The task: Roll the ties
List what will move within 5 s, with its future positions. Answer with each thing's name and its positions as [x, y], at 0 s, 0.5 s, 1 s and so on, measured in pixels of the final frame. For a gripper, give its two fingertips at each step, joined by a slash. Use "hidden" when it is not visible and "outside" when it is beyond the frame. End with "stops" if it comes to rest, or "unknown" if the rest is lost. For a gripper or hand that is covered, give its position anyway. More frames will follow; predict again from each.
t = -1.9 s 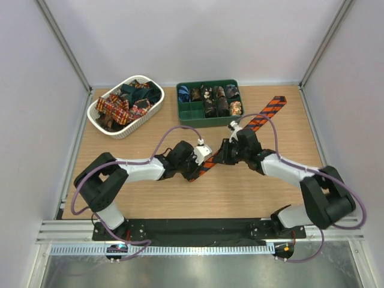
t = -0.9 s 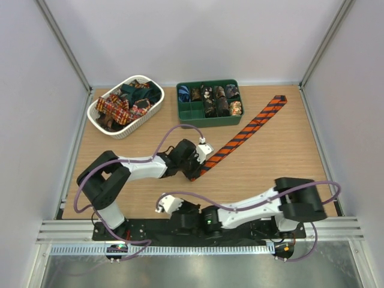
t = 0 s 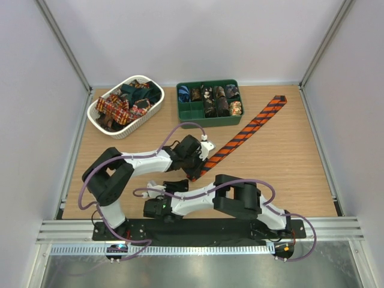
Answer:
robot's left gripper: [197, 172]/[200, 175] [196, 175]/[199, 178] [196, 175]/[199, 178] [196, 175]/[200, 178] [196, 173]/[202, 178] [198, 161]/[206, 168] [169, 138]/[187, 144] [140, 144]/[161, 140] [154, 154]/[173, 156] [180, 163]/[195, 175] [195, 171]/[206, 187]
robot's right gripper: [185, 185]/[186, 180] [187, 183]/[188, 176] [190, 180]/[191, 175] [193, 179]/[193, 178] [195, 181]/[195, 179] [195, 181]/[195, 179] [197, 184]/[198, 182] [196, 184]/[197, 183] [195, 180]/[197, 179] [196, 179]/[198, 178] [199, 177]/[200, 177]

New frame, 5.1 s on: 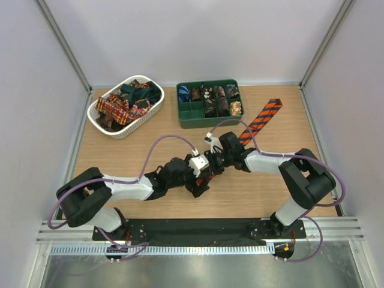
robot's left gripper: [198, 171]/[209, 187] [198, 172]/[207, 185] [202, 176]/[207, 182] [202, 175]/[207, 183] [202, 175]/[208, 183] [201, 171]/[208, 180] [205, 172]/[208, 177] [205, 172]/[208, 177] stops
robot's right gripper: [199, 177]/[200, 176] [200, 176]/[201, 176] [202, 175]/[203, 175] [207, 173]/[208, 174] [205, 173]/[206, 173] [203, 173]/[204, 173] [203, 172]/[205, 172] [206, 168]/[209, 168] [206, 169]/[206, 169] stops

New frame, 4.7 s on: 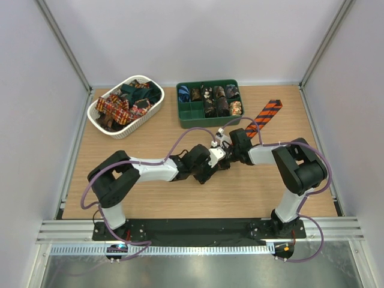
robot's left gripper: [203, 170]/[210, 178] [206, 169]/[210, 175] [206, 169]/[210, 173] [204, 158]/[208, 162] [203, 157]/[207, 160] [203, 157]/[207, 161] [203, 158]/[207, 161] [202, 160]/[206, 163] [200, 165]/[204, 168] [199, 165]/[203, 168] [197, 163]/[204, 169]
robot's right gripper: [205, 171]/[205, 171] [206, 170]/[206, 170] [221, 152]/[223, 153] [231, 156]/[233, 157] [205, 182]/[208, 180] [185, 194]/[186, 191] [188, 182]/[189, 176] [191, 177]/[193, 168] [195, 171]/[196, 163] [196, 170]/[197, 166] [197, 170]/[197, 167]

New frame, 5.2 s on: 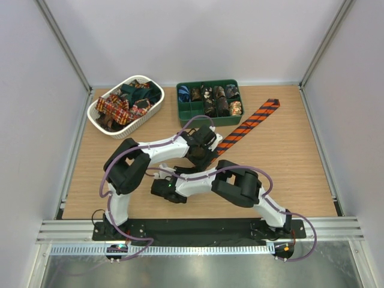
robot's left gripper: [197, 162]/[205, 169] [205, 137]/[214, 145] [176, 124]/[191, 129] [147, 122]/[169, 119] [154, 135]/[174, 134] [177, 151]/[193, 159] [194, 155]/[206, 170] [202, 159]/[210, 171] [204, 162]/[209, 169] stops
robot's right gripper: [197, 170]/[198, 168] [197, 173]/[198, 170] [193, 176]/[195, 173] [194, 176]/[196, 173] [197, 172]/[199, 171] [197, 170]/[199, 169] [198, 169]/[200, 169] [199, 168]/[200, 168] [200, 167]/[202, 167] [201, 166]/[205, 165] [202, 162]/[208, 161]

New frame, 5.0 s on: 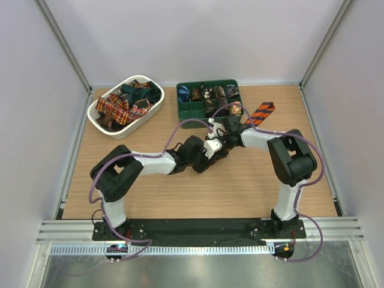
robot's right gripper: [202, 162]/[208, 161] [205, 161]/[210, 161] [209, 157]/[216, 157] [226, 147]/[233, 149] [237, 146]/[246, 146] [209, 174]/[215, 169] [187, 186]/[191, 178] [186, 179]/[190, 168] [194, 175]/[197, 165] [198, 170]/[202, 160] [199, 169]/[202, 160]

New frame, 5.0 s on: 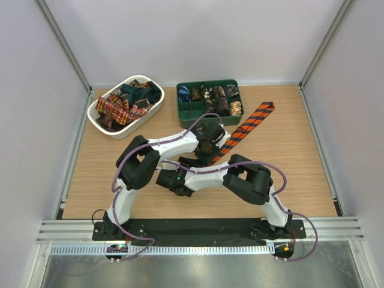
orange and navy striped tie: [242, 131] [242, 131] [242, 131] [241, 133] [239, 135] [237, 138] [234, 140] stops
robot's left gripper: [204, 163]/[208, 167] [203, 164]/[207, 168] [203, 163]/[208, 167] [198, 162]/[206, 169] [205, 144]/[216, 153] [183, 126]/[201, 133] [154, 123]/[176, 121] [148, 130]/[169, 126] [160, 140]/[179, 141] [186, 153]/[201, 165] [196, 158]/[206, 173]
robot's right gripper: [199, 169]/[202, 160] [203, 166]/[204, 162] [203, 166]/[204, 162] [201, 169]/[203, 165] [200, 170]/[202, 166] [198, 176]/[200, 172] [195, 180]/[197, 176] [195, 178]/[199, 175] [199, 172]/[202, 171] stops

